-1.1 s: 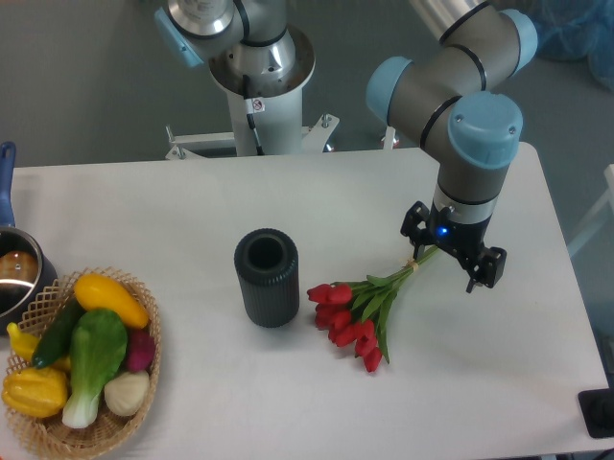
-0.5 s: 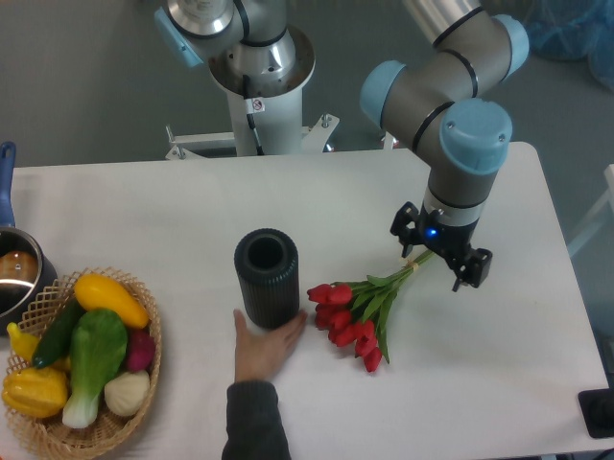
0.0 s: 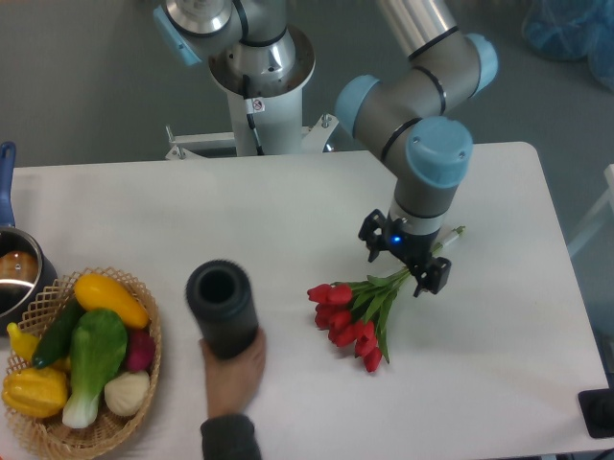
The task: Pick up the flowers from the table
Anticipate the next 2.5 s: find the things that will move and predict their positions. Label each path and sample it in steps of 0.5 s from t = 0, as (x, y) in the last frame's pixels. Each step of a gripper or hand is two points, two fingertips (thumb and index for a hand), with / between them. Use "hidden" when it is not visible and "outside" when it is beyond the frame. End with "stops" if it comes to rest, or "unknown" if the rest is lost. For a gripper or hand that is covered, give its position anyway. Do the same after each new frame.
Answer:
red tulip bouquet: (372, 302) (372, 302) (372, 301) (372, 298) (389, 292) (426, 287)
dark ribbed cylindrical vase: (223, 309) (211, 319) stops
human hand: (202, 341)/(261, 330) (193, 389)/(231, 378) outside outside outside outside
gripper: (416, 291)/(375, 259) (391, 298)/(353, 265) (375, 301)/(339, 268) (361, 294)/(359, 293) (386, 284)/(386, 284) (430, 280)/(430, 280)

